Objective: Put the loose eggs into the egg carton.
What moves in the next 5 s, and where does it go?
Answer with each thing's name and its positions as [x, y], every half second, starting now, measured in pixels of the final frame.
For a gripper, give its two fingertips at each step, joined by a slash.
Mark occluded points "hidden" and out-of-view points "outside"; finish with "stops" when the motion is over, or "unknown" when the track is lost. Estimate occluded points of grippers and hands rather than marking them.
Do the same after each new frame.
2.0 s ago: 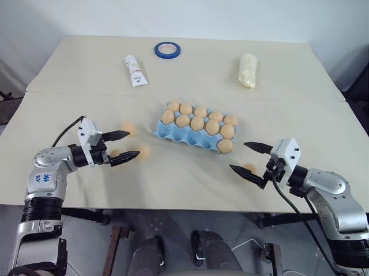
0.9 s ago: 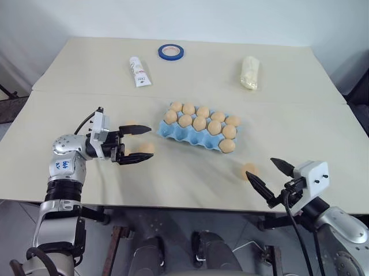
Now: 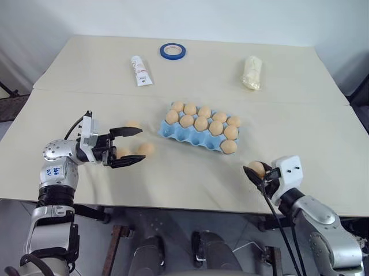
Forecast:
brown egg: [256, 170] [226, 142] [212, 139] [209, 142] [210, 142] [211, 143] stops
brown egg: [122, 156] [120, 156] [120, 157] [118, 158] [118, 158] [119, 158] [119, 156] [117, 136] [138, 111] [193, 117] [202, 126]
left gripper: [142, 131]/[146, 156] [137, 132]/[142, 158] [131, 130]/[138, 156] [109, 126]/[123, 150] [79, 146]/[102, 163] [94, 144]/[115, 160] [113, 144]/[128, 155] [119, 127]/[129, 136] [142, 102]/[151, 113] [197, 108]/[204, 120] [206, 114]/[213, 127]
right gripper: [258, 162]/[243, 166] [230, 136]/[215, 141] [217, 127]/[202, 137] [227, 121]/[210, 138] [236, 136]/[228, 159] [240, 144]/[235, 170] [242, 146]/[235, 172] [244, 145]/[236, 171] [247, 144]/[238, 169] [253, 147]/[241, 171] [257, 145]/[243, 169]

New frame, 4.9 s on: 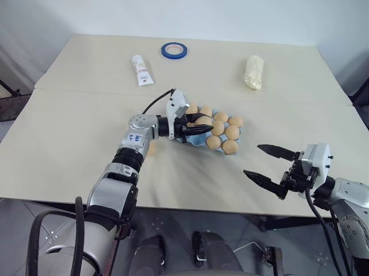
brown egg: [203, 124] [197, 137] stops
brown egg: [147, 149] [147, 149] [148, 148] [148, 148] [149, 148] [147, 147] [160, 126] [177, 122] [182, 132] stops
left gripper: [208, 115]/[214, 127] [202, 108]/[210, 129] [135, 106]/[148, 127] [110, 138]/[126, 156] [124, 139]/[140, 155] [144, 138]/[155, 149] [168, 117]/[175, 127] [184, 108]/[192, 123] [170, 112]/[181, 130] [122, 120]/[138, 134] [92, 134]/[111, 145]
right gripper: [257, 146]/[243, 170] [257, 141]/[242, 166] [254, 145]/[242, 170] [251, 145]/[241, 170] [251, 145]/[241, 171] [252, 147]/[241, 172] [252, 147]/[241, 171] [253, 148]/[241, 172] [252, 149]/[240, 173] [250, 148]/[239, 173] [247, 145]/[237, 170]

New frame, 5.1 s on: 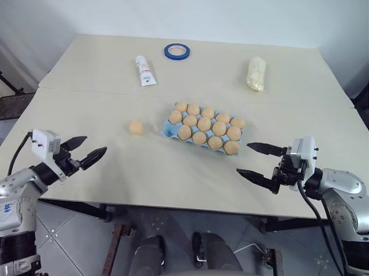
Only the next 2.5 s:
brown egg: [136, 128] [133, 128] [133, 125] [148, 119] [167, 121] [167, 127]
left gripper: [87, 137]/[107, 147] [124, 113]/[140, 124] [131, 117]/[142, 126] [148, 112]/[159, 123] [164, 111]/[173, 125] [151, 105]/[162, 124]

